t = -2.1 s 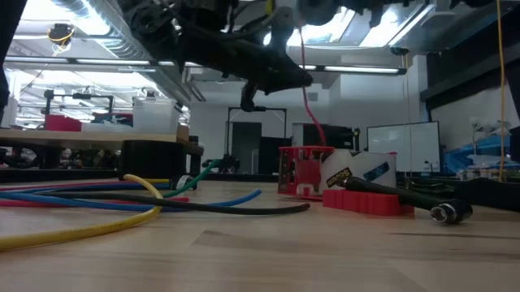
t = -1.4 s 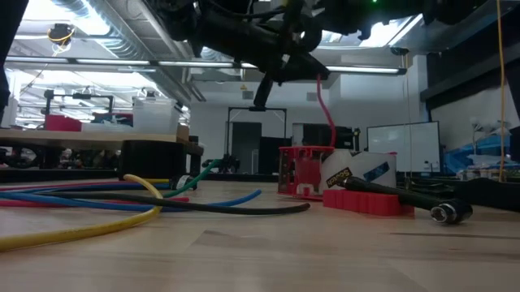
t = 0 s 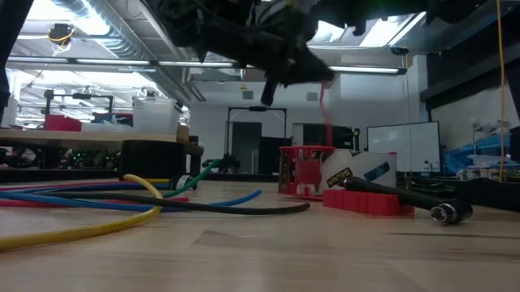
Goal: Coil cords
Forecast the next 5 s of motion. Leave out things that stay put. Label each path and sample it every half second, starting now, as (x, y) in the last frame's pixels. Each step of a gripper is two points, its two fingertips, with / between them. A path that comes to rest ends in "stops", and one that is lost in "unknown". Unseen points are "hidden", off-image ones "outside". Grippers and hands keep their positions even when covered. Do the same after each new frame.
red cord: (324, 89) (340, 74) (330, 72) (318, 72) (310, 71) (311, 70) (316, 67) (324, 62) (318, 62) (299, 62) (277, 39)
black spool: (297, 26) (298, 24) (300, 33) (301, 44) (303, 53) (303, 57) (303, 57) (301, 51) (301, 49) (306, 49) (314, 26)
robot's left gripper: (333, 79)/(333, 79) (351, 43)/(351, 43) (348, 45)/(348, 45) (336, 35)/(336, 35) (326, 27)/(326, 27) (320, 27)/(320, 27) (319, 24)/(319, 24) (327, 14)/(327, 14) (333, 17)/(333, 17) (308, 21)/(308, 21) (290, 28)/(291, 27)
robot's right gripper: (306, 14)/(306, 14) (312, 16)/(312, 16) (308, 31)/(308, 31) (308, 40)/(308, 40) (306, 45)/(307, 45) (308, 51)/(308, 51) (306, 49)/(306, 49) (305, 44)/(305, 44) (304, 46)/(304, 46) (307, 40)/(307, 41) (321, 9)/(321, 10)

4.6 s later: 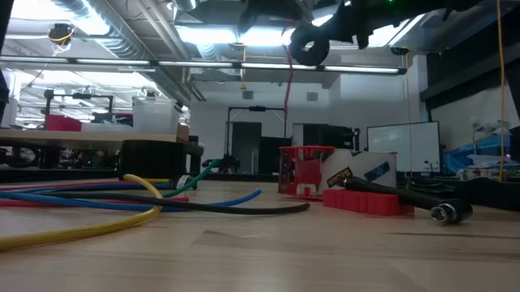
red cord: (291, 54) (272, 33) (263, 28) (258, 26) (252, 2) hidden hidden hidden (314, 49) (288, 51) (289, 50)
black spool: (309, 45) (316, 19) (326, 4) (351, 1) (360, 2) hidden hidden hidden hidden (327, 1) (326, 1)
robot's left gripper: (300, 18)/(300, 18) (289, 30)/(290, 28) (279, 40)/(280, 38) (257, 44)/(257, 44) (231, 26)/(231, 26) (184, 51)/(185, 50) (170, 37)/(171, 37) (152, 51)/(153, 51) (227, 46)/(227, 44) (275, 78)/(276, 76) (275, 83)/(280, 78)
robot's right gripper: (311, 36)/(311, 36) (323, 6)/(323, 6) outside outside outside outside outside outside outside outside outside

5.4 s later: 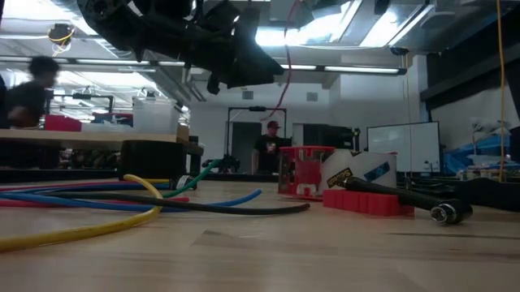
red cord: (288, 47) (282, 44) (277, 44) (275, 42) (273, 44) (269, 48) (289, 60) (319, 68) (317, 70) (306, 72) (298, 72)
black spool: (325, 1) (325, 1) (325, 1) (323, 1) (323, 1) hidden (288, 8) (293, 20) (293, 39) (291, 60) (288, 69)
robot's left gripper: (275, 81)/(283, 74) (276, 77)/(282, 72) (277, 76)/(281, 74) (275, 80)/(280, 76) (277, 78)/(278, 78) (277, 84)/(278, 83) (293, 95)/(293, 95) (336, 78)/(336, 78) (336, 53)/(336, 53) (316, 44)/(316, 44) (313, 51)/(313, 51)
robot's right gripper: outside outside outside outside outside outside outside (295, 26)/(295, 26) (296, 52)/(296, 52) (291, 60)/(291, 60) (291, 60)/(291, 60)

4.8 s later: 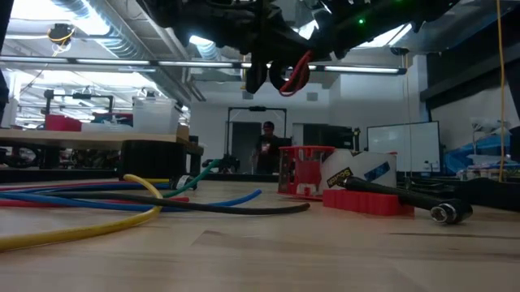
red cord: (299, 73) (296, 71) (300, 64) (304, 49) (311, 36) (304, 34) (302, 35) (293, 41) (290, 24) (288, 22) (288, 19)
black spool: (289, 74) (285, 59) (283, 41) (289, 45) (292, 59) (292, 64) (290, 68) (295, 54) (311, 31) (312, 15) (313, 1)
robot's left gripper: (313, 51)/(313, 51) (313, 55)/(313, 55) (312, 59)/(312, 59) (320, 31)/(320, 31) outside outside outside (295, 17)/(295, 17) (283, 16)/(283, 16) (283, 32)/(283, 32) (291, 28)/(291, 28)
robot's right gripper: (291, 60)/(291, 60) (288, 48)/(289, 48) (291, 29)/(291, 29) (298, 38)/(298, 38) (297, 51)/(297, 51) (295, 56)/(295, 56) (291, 60)/(291, 60) (296, 45)/(296, 45) (310, 21)/(310, 21) outside outside

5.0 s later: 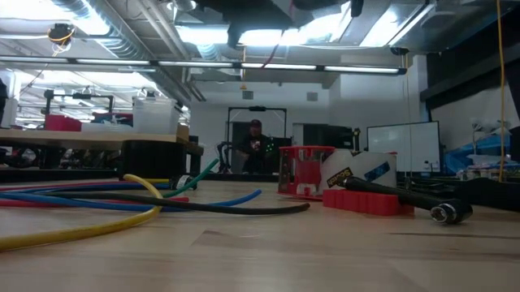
red cord: (286, 20) (309, 2) hidden hidden (328, 8) (318, 16) (305, 22) (305, 27) (304, 27) (304, 27) (301, 23)
black spool: (313, 1) (314, 0) (315, 1) (337, 2) (347, 7) (340, 15) (327, 22) (323, 27) stops
robot's left gripper: (289, 28)/(289, 28) (294, 53)/(298, 46) (263, 87)/(265, 84) (223, 99)/(224, 99) (177, 77)/(179, 76) (200, 102)/(203, 99) (242, 73)/(246, 67) (251, 54)/(253, 48) (253, 43)/(255, 37) stops
robot's right gripper: outside outside outside outside outside (339, 6)/(339, 6) (326, 13)/(327, 13) (322, 18)/(322, 18) stops

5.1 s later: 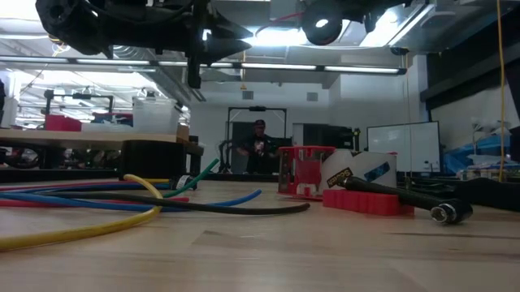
red cord: (301, 22) (301, 22) (301, 22) (299, 23) (291, 26) (291, 25) (285, 23) (294, 28) (305, 38) (313, 61) (316, 64)
black spool: (322, 24) (322, 23) (322, 23) (320, 24) (313, 27) (312, 25) (297, 16) (292, 19) (298, 37) (303, 59) (305, 63)
robot's left gripper: (252, 44)/(254, 37) (254, 40)/(256, 32) (254, 41)/(256, 29) (254, 41)/(256, 30) (254, 45)/(256, 34) (253, 50)/(253, 49) (262, 62)/(262, 62) (310, 55)/(310, 55) (327, 31)/(327, 31) (323, 41)/(323, 41) (326, 36)/(326, 36)
robot's right gripper: (321, 14)/(321, 14) (321, 13)/(321, 14) (321, 15)/(321, 15) (320, 14)/(320, 14) (313, 18)/(313, 18) (313, 16)/(313, 16) outside (297, 10)/(297, 10) (300, 28)/(300, 28) (304, 51)/(304, 51) (305, 55)/(305, 55)

